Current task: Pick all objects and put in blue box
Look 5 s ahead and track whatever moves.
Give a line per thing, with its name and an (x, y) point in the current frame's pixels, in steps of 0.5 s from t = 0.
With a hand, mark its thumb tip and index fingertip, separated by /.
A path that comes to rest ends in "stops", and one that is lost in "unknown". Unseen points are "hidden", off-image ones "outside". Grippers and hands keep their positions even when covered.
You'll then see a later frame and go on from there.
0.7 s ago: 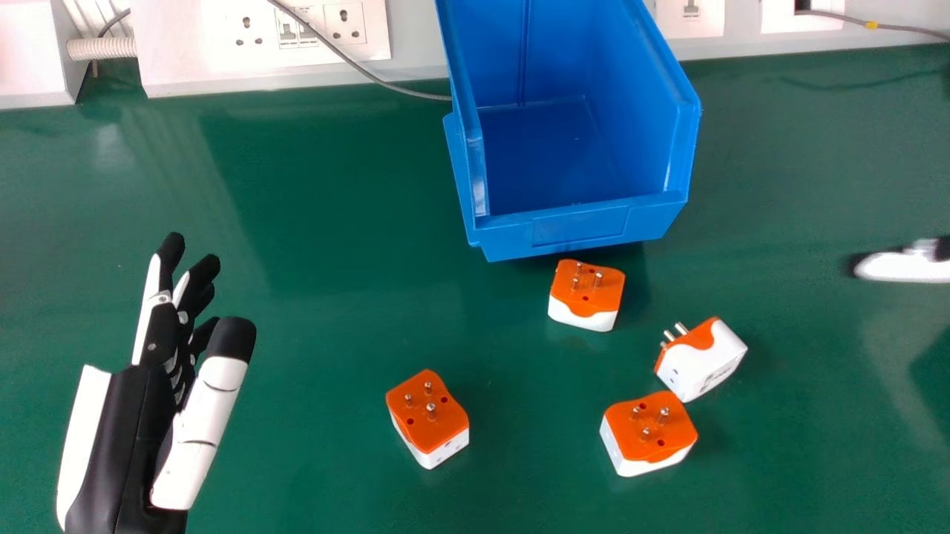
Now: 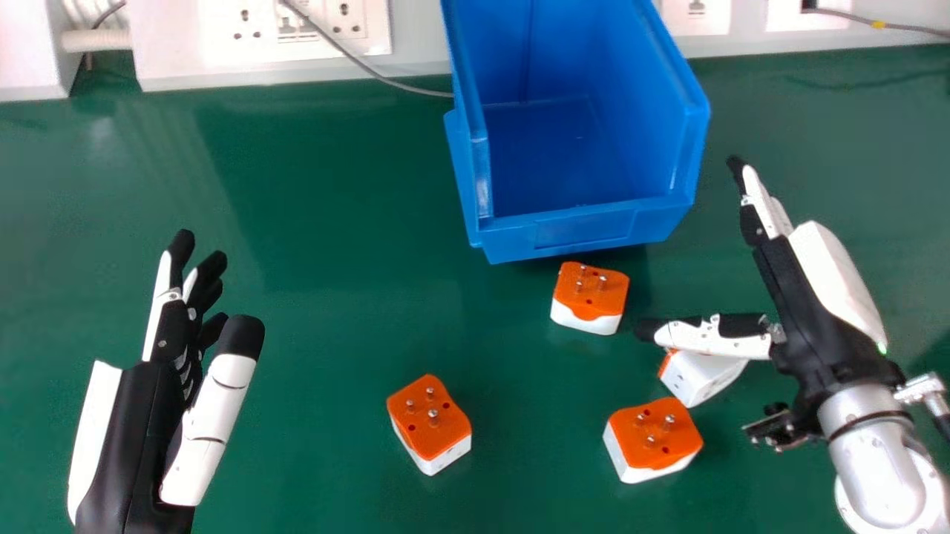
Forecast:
orange and white plug adapter: (701, 360) (704, 355) (707, 349) (710, 343) (713, 336) (716, 329) (722, 325) (726, 325) (715, 322) stops
left robot hand: (245, 322)/(184, 234) (242, 322)/(185, 236) (240, 323)/(185, 238) (237, 323)/(185, 238) (237, 319)/(184, 234) (237, 315)/(183, 231) (238, 313)/(184, 229) (236, 312)/(183, 230) (218, 309)/(174, 232) (186, 303)/(171, 243) (171, 300)/(166, 241)
right robot hand: (638, 329)/(732, 160) (638, 343)/(727, 186) (638, 357)/(722, 212) (639, 368)/(718, 232) (640, 366)/(714, 230) (642, 364)/(710, 227) (648, 366)/(712, 228) (664, 366)/(740, 229) (699, 340)/(823, 207) (735, 298)/(824, 212) (781, 280)/(833, 208)

